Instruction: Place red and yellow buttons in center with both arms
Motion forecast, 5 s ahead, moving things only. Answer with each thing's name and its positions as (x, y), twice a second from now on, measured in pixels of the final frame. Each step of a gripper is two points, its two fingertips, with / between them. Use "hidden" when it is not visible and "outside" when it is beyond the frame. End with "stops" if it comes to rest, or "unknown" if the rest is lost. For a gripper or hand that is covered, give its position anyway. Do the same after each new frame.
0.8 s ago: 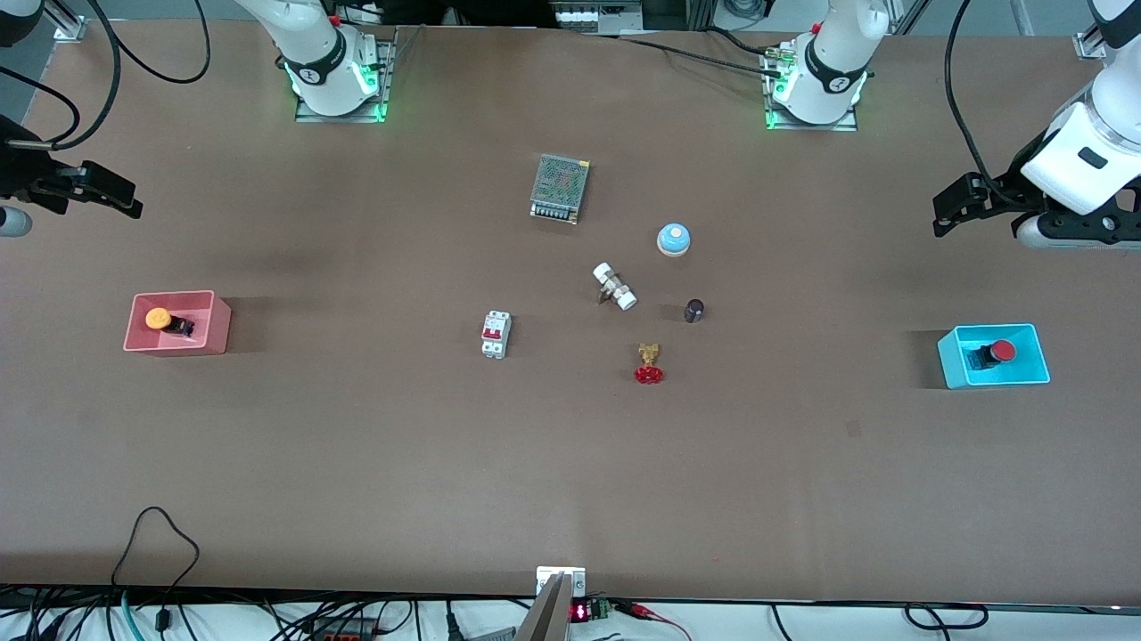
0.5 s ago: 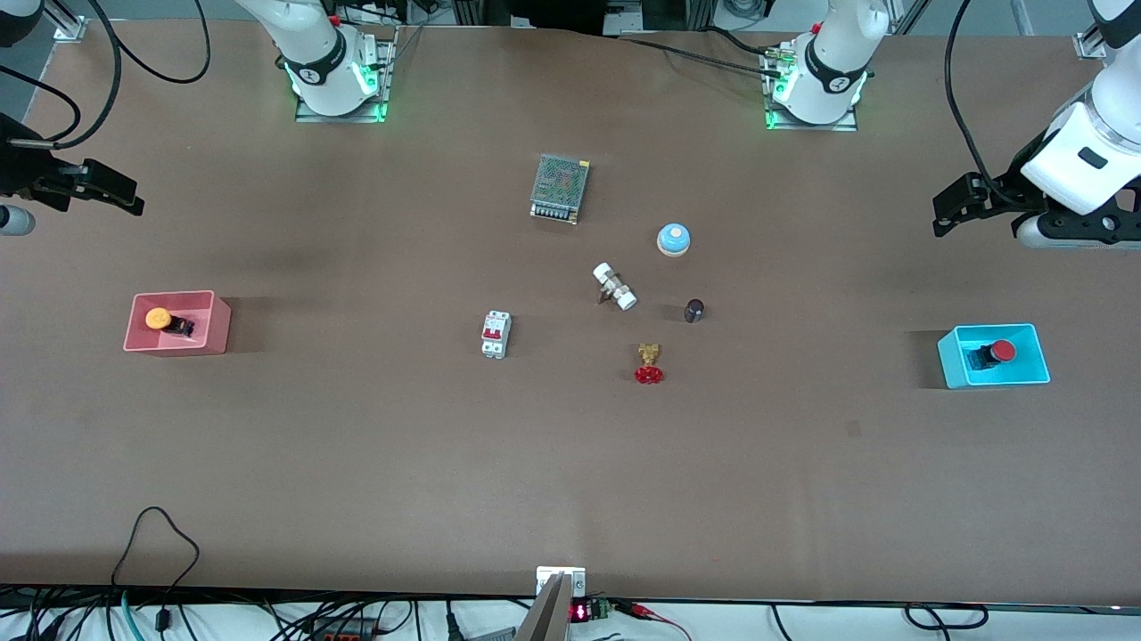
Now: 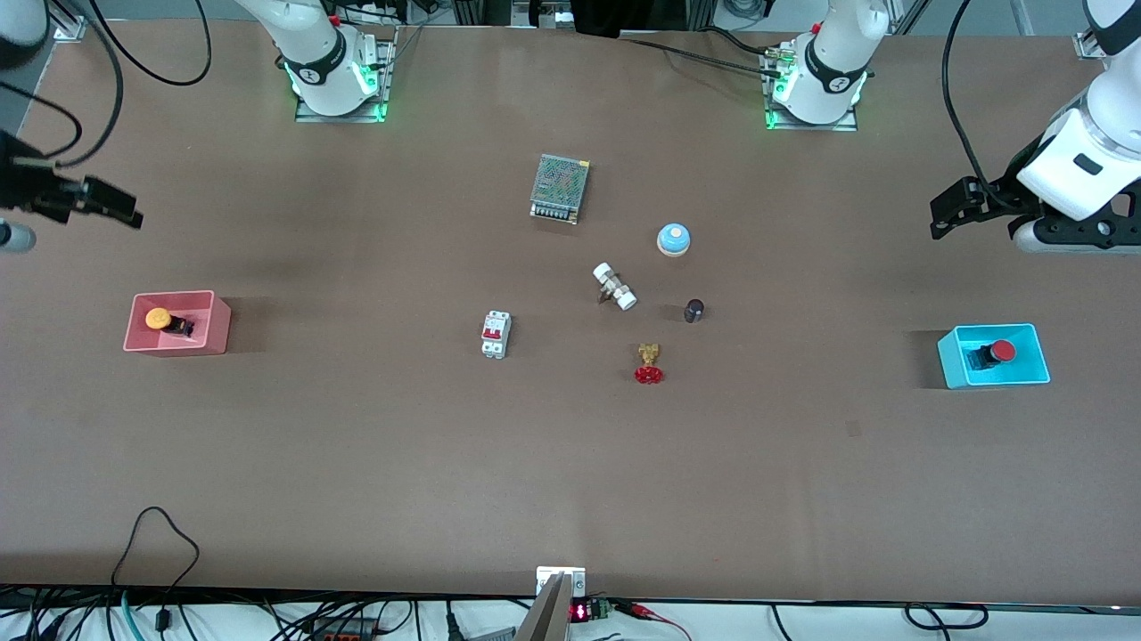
yellow push button: (169, 322) (169, 322) (169, 322) (169, 322) (169, 322) (169, 322) (169, 322) (169, 322) (153, 310) (196, 318) (317, 337)
red push button: (993, 354) (993, 354) (993, 354) (993, 354) (993, 354) (993, 354) (993, 354) (993, 354) (997, 355) (1013, 330) (980, 299)
robot's left gripper: (935, 234)/(1006, 235) (943, 233)/(1010, 229) (993, 279)/(1059, 271) (990, 341)/(1047, 339) (992, 351)/(1046, 352) (978, 358)/(1028, 361) (977, 356)/(1013, 358) (979, 356)/(1004, 357) (983, 360)/(1002, 360) (1009, 341)/(1030, 342) (987, 294)/(1010, 295)
robot's right gripper: (69, 216)/(136, 221) (94, 306)/(153, 310) (137, 335)/(190, 337) (134, 332)/(183, 332) (142, 322)/(190, 322) (140, 319)/(186, 320) (156, 319)/(184, 319) (163, 319)/(181, 319) (152, 313)/(170, 313) (132, 307)/(154, 305) (322, 340)/(343, 338)

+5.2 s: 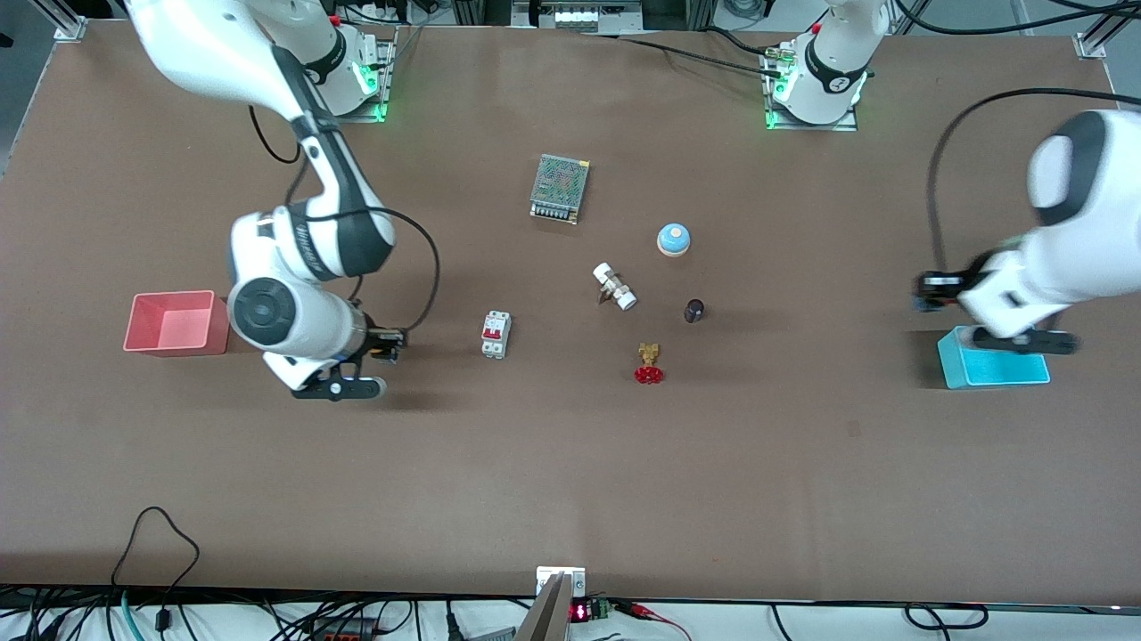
yellow push button: (385, 342) (401, 352) stops
red push button: (934, 294) (814, 305) (759, 319) (752, 333) stops
robot's left gripper: (922, 296)/(945, 297) (786, 304)/(806, 304) (739, 326)/(757, 326) (752, 341)/(770, 342) (744, 344)/(762, 345) (735, 342)/(758, 343) (724, 340)/(772, 343) (781, 333)/(839, 338) (824, 283)/(893, 290) (878, 258)/(947, 267) (905, 243)/(973, 250)
robot's right gripper: (368, 343)/(388, 343) (394, 351)/(412, 355) (390, 350)/(419, 356) (368, 356)/(417, 366) (296, 324)/(353, 336) (207, 310)/(270, 316) (53, 271)/(120, 275) (73, 259)/(140, 261) (75, 245)/(141, 247) (80, 222)/(146, 224) (78, 218)/(144, 220)

